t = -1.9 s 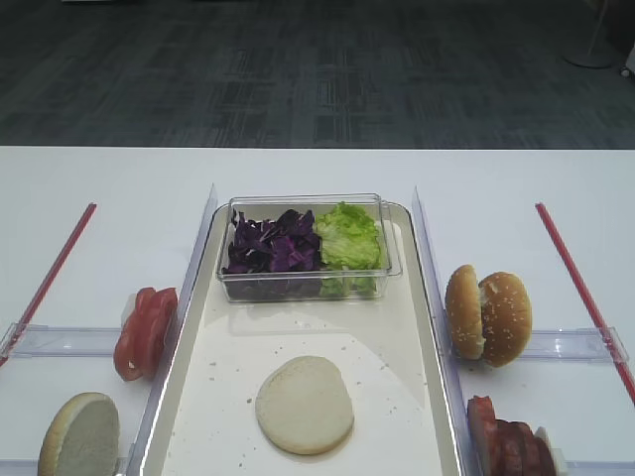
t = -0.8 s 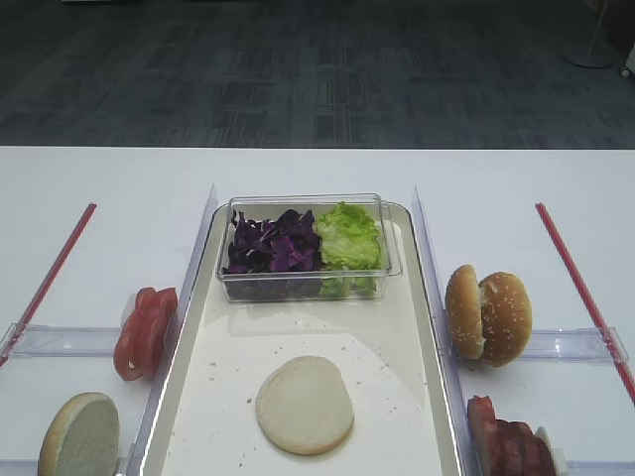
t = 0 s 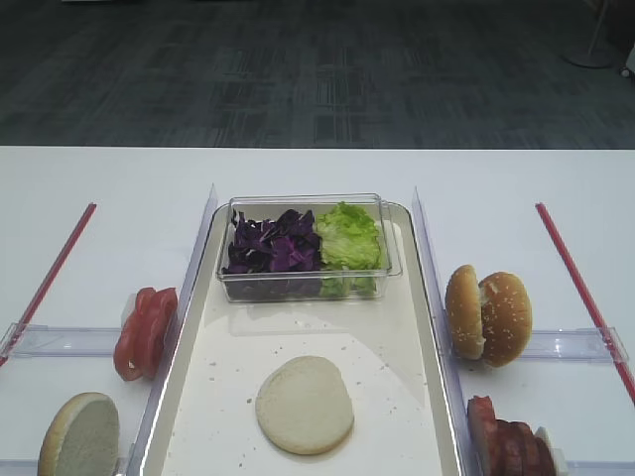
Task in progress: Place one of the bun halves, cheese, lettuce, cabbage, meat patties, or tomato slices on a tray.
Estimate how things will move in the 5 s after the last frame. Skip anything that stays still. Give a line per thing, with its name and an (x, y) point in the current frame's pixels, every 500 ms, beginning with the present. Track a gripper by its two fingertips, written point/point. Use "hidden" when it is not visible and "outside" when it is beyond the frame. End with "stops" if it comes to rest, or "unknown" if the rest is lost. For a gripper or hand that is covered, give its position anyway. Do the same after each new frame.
robot's right gripper: outside outside outside outside outside (570, 163)/outside (543, 138)/(611, 144) (539, 143)/(606, 148) (537, 153)/(593, 155) (458, 189)/(509, 183) (372, 187)/(420, 176)

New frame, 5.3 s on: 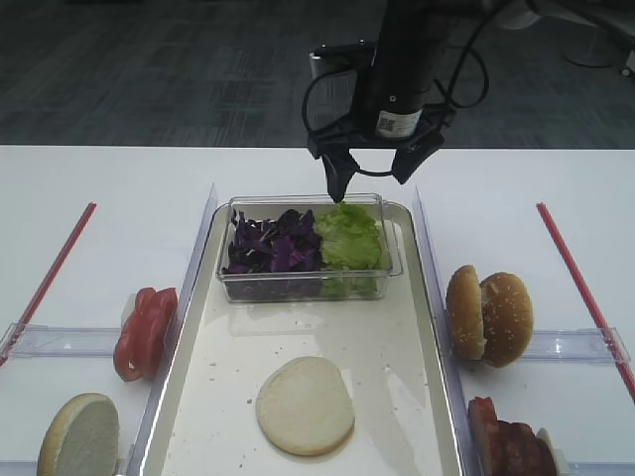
robot's right gripper: (339, 194)/(387, 181) (330, 220)/(376, 203) (331, 221)/(376, 203) (321, 225)/(365, 207) (320, 241)/(359, 224) (321, 257)/(357, 241) (328, 260)/(358, 246) (336, 257)/(353, 248) (342, 254)/(350, 250) stops

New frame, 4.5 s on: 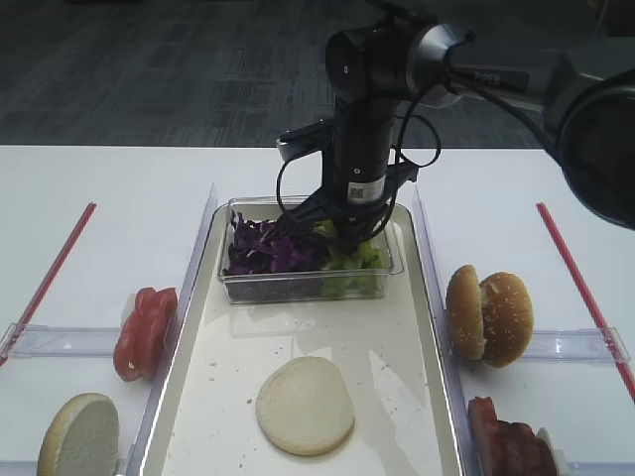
green lettuce leaf: (347, 243) (348, 241) (352, 221) (355, 199) (341, 192) (330, 177) (314, 212) (307, 255) (338, 312) (347, 360) (330, 385)
robot's right gripper: (344, 251)/(350, 248) (345, 250)/(351, 247) (346, 223)/(352, 220) (344, 196)/(351, 193) (328, 196)/(334, 193) (318, 174)/(324, 171) (318, 195)/(325, 191) (278, 253)/(285, 248) (316, 314)/(322, 307) (314, 350)/(321, 343) (296, 383)/(302, 376)

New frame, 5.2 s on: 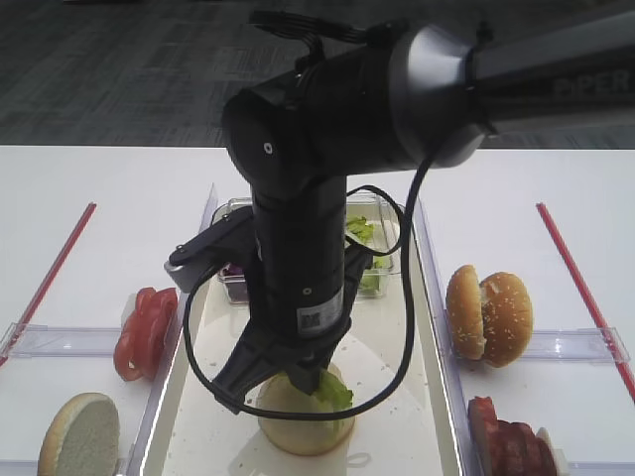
green lettuce leaf: (323, 395) (320, 414) (316, 413) (312, 413) (309, 411) stops
robot's right gripper: (296, 394)/(302, 387) (295, 413)/(301, 406) (293, 417)/(304, 402) (283, 426)/(310, 391) (273, 434)/(314, 381) (278, 436)/(319, 382) (245, 346)/(286, 296) (244, 337)/(285, 288) (302, 284)/(345, 249) (417, 221)/(462, 202) (510, 195)/(562, 188)

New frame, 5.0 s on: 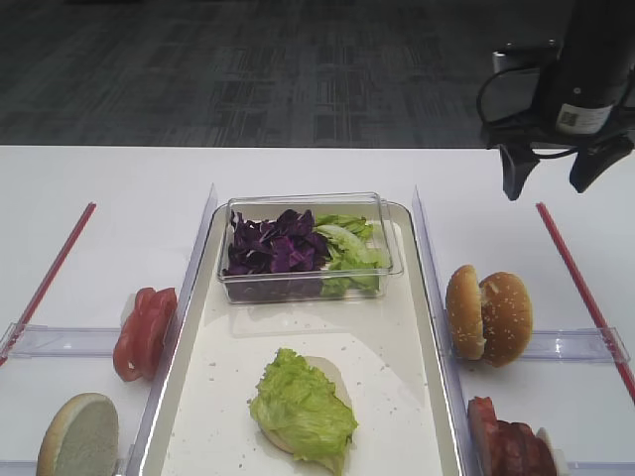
robot's right gripper: (517, 194)/(569, 187) (561, 188)/(621, 186) (561, 180)/(622, 180) (593, 97)/outside outside outside stops

